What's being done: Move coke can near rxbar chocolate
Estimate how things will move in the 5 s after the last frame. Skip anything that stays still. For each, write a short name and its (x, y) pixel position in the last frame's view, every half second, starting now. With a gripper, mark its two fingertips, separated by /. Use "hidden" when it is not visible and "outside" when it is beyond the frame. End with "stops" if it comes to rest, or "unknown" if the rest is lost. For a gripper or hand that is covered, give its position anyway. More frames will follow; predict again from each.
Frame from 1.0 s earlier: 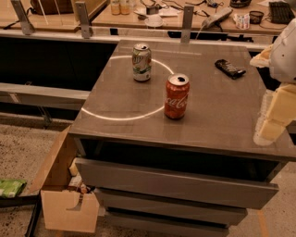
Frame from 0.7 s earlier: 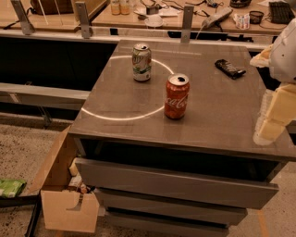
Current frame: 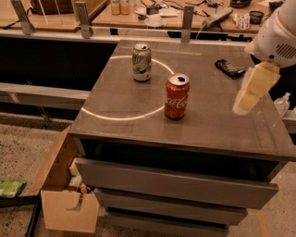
red Coca-Cola can: (177, 96) (177, 96) (177, 96) (177, 96) (177, 96) (176, 96) (176, 95) (176, 91) (178, 79) (192, 63) (206, 43)
robot gripper: (240, 111)/(239, 100) (217, 92)/(216, 82) (197, 87)/(198, 78) (183, 90)/(185, 80) (173, 99)/(175, 88) (170, 105)/(172, 94) (170, 103)/(172, 95) (170, 97)/(172, 90) (172, 84)/(174, 78) (185, 67)/(187, 61) (198, 45)/(200, 40)

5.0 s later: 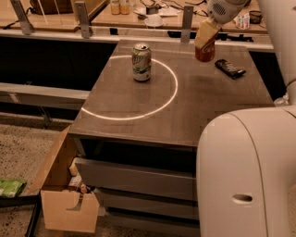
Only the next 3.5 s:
red Coca-Cola can: (206, 43) (209, 44) (210, 55) (209, 61) (209, 61) (196, 61) (178, 63) (173, 65)
robot gripper: (198, 45)/(200, 40) (201, 47)/(202, 41) (201, 57)/(203, 52) (200, 62)/(202, 57) (201, 62)/(203, 57) (195, 69)/(197, 58) (195, 70)/(196, 57) (204, 59)/(205, 48)

